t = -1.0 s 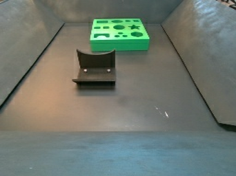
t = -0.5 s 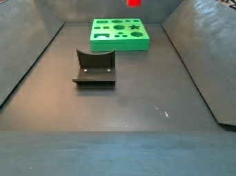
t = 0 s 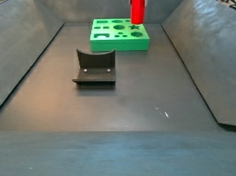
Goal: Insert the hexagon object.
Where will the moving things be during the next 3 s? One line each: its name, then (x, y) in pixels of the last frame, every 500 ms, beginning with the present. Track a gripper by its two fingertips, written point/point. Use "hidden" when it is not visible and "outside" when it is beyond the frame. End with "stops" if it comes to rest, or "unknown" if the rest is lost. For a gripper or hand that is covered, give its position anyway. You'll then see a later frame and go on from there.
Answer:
red hexagonal peg: (138, 9) (138, 16) (139, 21) (139, 21) (138, 21) (137, 23) (138, 27)
robot gripper: (131, 5)/(145, 6) (131, 13)/(145, 15) (132, 18)/(146, 21) (132, 18)/(146, 20) (131, 18)/(145, 20) (130, 21)/(144, 22) (132, 26)/(145, 28)

